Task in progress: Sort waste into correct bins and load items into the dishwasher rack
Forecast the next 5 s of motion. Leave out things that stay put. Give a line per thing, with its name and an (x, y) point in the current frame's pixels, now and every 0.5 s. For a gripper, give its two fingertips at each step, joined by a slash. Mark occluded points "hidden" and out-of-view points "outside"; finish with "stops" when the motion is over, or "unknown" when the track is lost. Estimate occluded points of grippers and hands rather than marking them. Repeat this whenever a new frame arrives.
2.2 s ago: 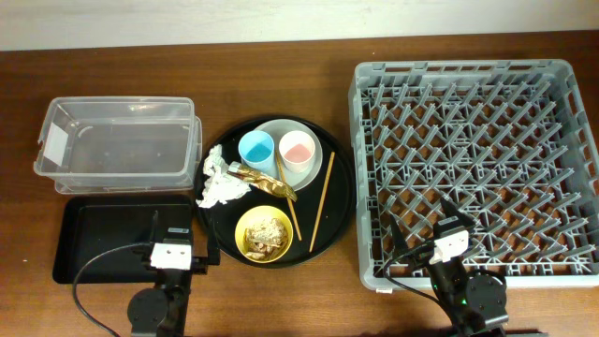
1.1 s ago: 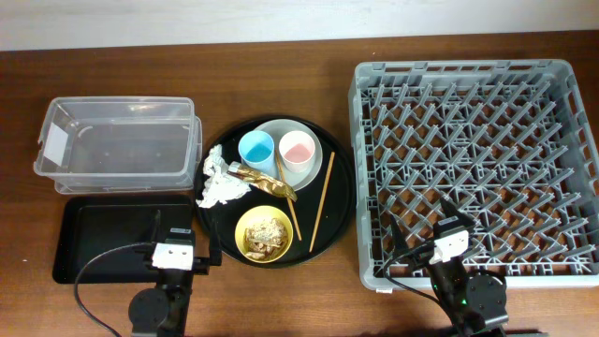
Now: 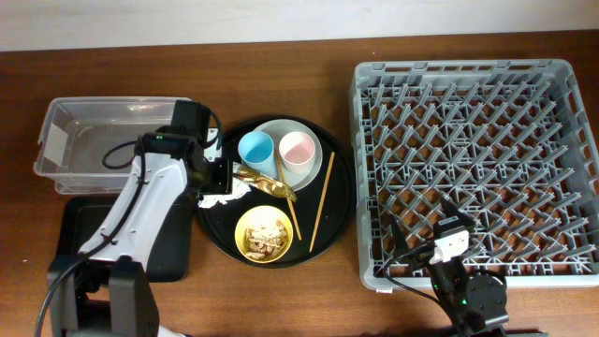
crumpled white napkin: (221, 180) (219, 181) (217, 182) (116, 142) (117, 144) (121, 145) stops
gold wrapper: (263, 182) (262, 184) (260, 187) (252, 191) (252, 191) (252, 191) (252, 191) (241, 170) (190, 147) (139, 157) (139, 157)
robot's left gripper: (200, 182)/(228, 181) (203, 175)/(236, 183) (224, 190)/(224, 190) (127, 133)/(127, 133) (114, 136)/(149, 116) (224, 188)/(227, 187) (229, 198)/(244, 189) (240, 190)/(244, 188) (114, 120)/(114, 120) (179, 148)/(194, 132) (297, 228)/(308, 231)

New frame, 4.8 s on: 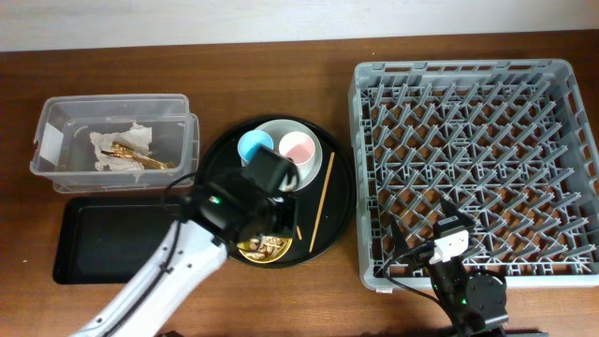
yellow bowl: (264, 234) (264, 234) (263, 232) (218, 226) (174, 220) (129, 213) (169, 199) (205, 206) (239, 227) stops
food scraps: (265, 239) hidden hidden hidden hidden (129, 247) stops
robot's left gripper: (284, 216)/(287, 216) (290, 233)/(299, 236) (290, 238)/(293, 239) (248, 216)/(248, 216) (143, 203)/(143, 203) (116, 209)/(116, 209) (118, 201)/(118, 201) (274, 228)/(274, 228) (235, 182)/(260, 179) (145, 178)/(191, 154) (145, 178)/(191, 154)
robot's right gripper: (393, 216)/(439, 199) (393, 216)/(439, 199) (393, 216)/(440, 199) (393, 216)/(440, 199) (393, 216)/(440, 199) (393, 216)/(440, 199) (393, 216)/(439, 199) (393, 216)/(439, 199) (397, 214)/(444, 199) (344, 167)/(360, 164) (273, 218)/(292, 214)

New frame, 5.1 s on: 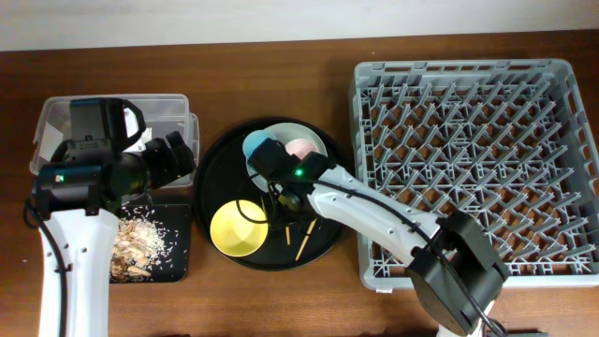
wooden chopstick: (285, 200) (310, 176) (350, 135) (373, 126) (375, 137) (373, 151) (371, 165) stops
robot's right gripper: (273, 220)/(291, 216) (283, 225)/(290, 224) (312, 192)/(313, 192) (388, 163)/(389, 163) (382, 173)/(383, 173) (368, 178)/(378, 178) (364, 173)/(374, 172) (364, 181)/(366, 181) (314, 167)/(338, 165) (307, 216)/(315, 217) (304, 227)/(312, 230)

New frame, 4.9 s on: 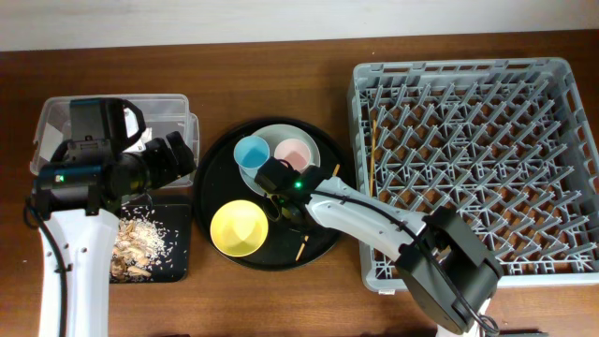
wooden chopstick: (317, 213) (317, 213) (326, 194) (379, 174) (379, 180) stops
pink cup: (292, 158) (292, 158) (292, 158) (292, 158) (292, 158) (292, 158) hidden hidden hidden (353, 98) (377, 100)
robot's right gripper: (303, 224)/(311, 227) (307, 232)/(314, 234) (320, 215)/(320, 215) (381, 178)/(383, 178) (353, 162)/(369, 161) (277, 149)/(285, 141) (273, 174)/(281, 166) (290, 173)/(290, 172) (377, 76)/(377, 76) (363, 98)/(363, 98) (384, 116)/(384, 116)

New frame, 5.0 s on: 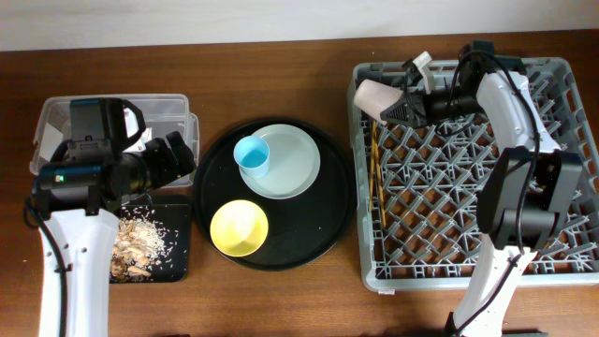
pink cup: (377, 100) (359, 94) (374, 98) (375, 98) (375, 98) hidden (375, 98) stops
blue cup: (252, 155) (252, 155) (252, 155) (252, 155) (252, 155) (252, 155) (252, 155) hidden hidden (358, 160) (372, 161)
robot's right gripper: (384, 116)/(384, 116) (366, 114)/(366, 114) (385, 115)/(386, 115) (360, 188)/(376, 185) (364, 189)/(368, 189) (290, 143)/(290, 143) (238, 172)/(245, 166) (235, 170)/(242, 164) (334, 124)/(334, 124) (373, 151)/(373, 152) (395, 160)/(395, 160)

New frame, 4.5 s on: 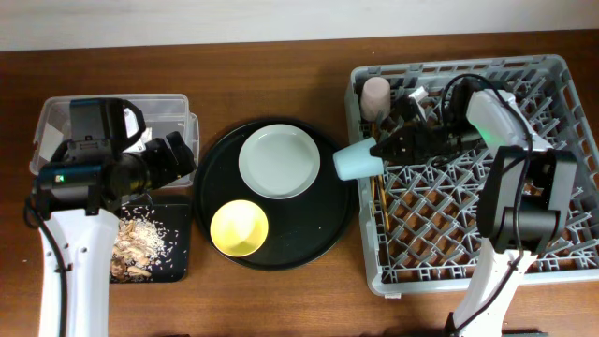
yellow bowl: (239, 227) (239, 227) (239, 227) (239, 227) (239, 227) hidden (278, 205) (417, 99) (430, 100) (437, 116) (437, 116)
blue cup: (358, 160) (372, 161) (386, 163) stops
robot's left gripper: (145, 178)/(191, 154) (145, 178)/(191, 154) (145, 178)/(191, 154) (145, 178)/(191, 154) (141, 170)/(187, 146) (48, 204)/(107, 176) (54, 203)/(112, 175) stops
robot's right gripper: (373, 151)/(373, 152) (395, 160)/(395, 160) (413, 127)/(422, 125) (269, 212)/(276, 209) (248, 248)/(257, 241) (212, 260)/(223, 243) (240, 227)/(241, 226) (418, 94)/(418, 94) (440, 99)/(441, 101) (401, 96)/(412, 95) (312, 160)/(325, 156)

